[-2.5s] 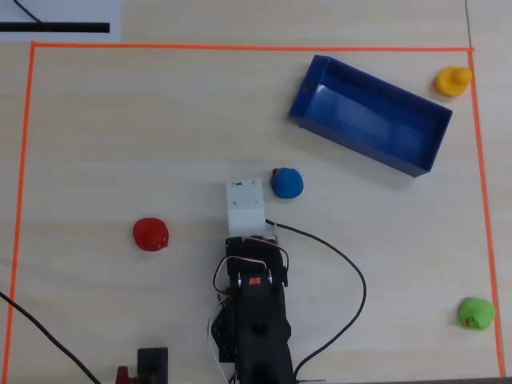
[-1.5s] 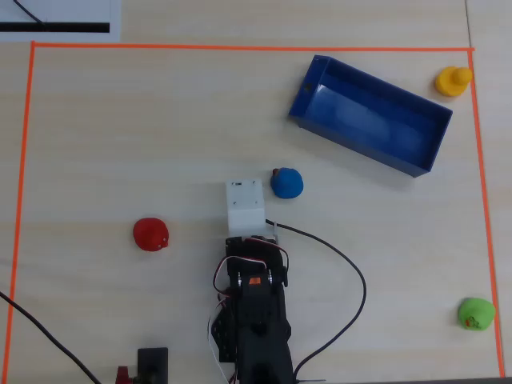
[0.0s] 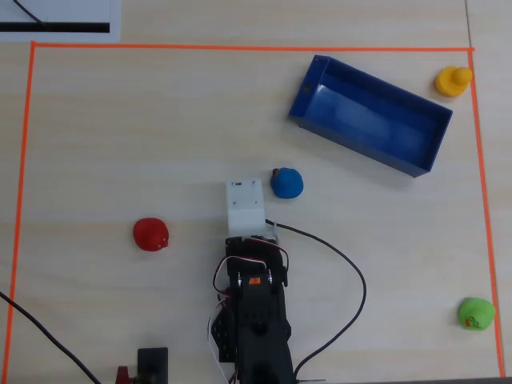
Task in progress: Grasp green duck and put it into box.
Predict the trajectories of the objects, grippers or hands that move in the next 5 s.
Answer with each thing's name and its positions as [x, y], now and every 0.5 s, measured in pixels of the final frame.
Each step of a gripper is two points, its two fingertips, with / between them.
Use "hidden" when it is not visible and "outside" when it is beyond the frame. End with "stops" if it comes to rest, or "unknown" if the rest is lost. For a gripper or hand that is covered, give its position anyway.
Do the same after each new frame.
gripper: [249, 240]/[244, 240] [248, 240]/[243, 241] [248, 240]/[243, 241] [263, 195]/[257, 195] [408, 106]/[395, 94] outside [488, 347]/[491, 299] [492, 332]/[493, 283] [494, 331]/[493, 282] [475, 337]/[471, 289] [475, 337]/[471, 288]

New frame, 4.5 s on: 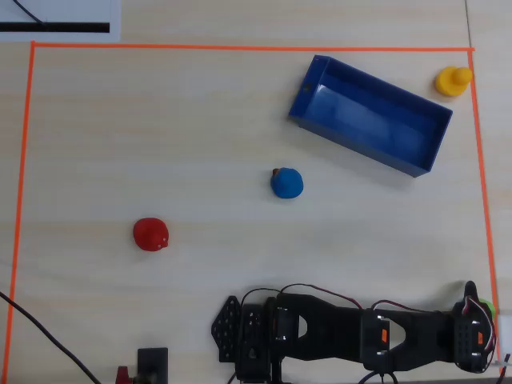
green duck: [476, 314] [476, 314] [479, 315] hidden [478, 194] [421, 148] [378, 115] [353, 98] [349, 94] stops
gripper: [475, 337]/[471, 289] [475, 337]/[471, 288] [475, 331]/[471, 305] [489, 327]/[485, 312] [504, 212]/[497, 200] [417, 124]/[408, 117] [391, 121]/[375, 113] [408, 113]/[383, 98] [317, 117]/[315, 117] [249, 208]/[249, 208] [244, 232]/[243, 232]

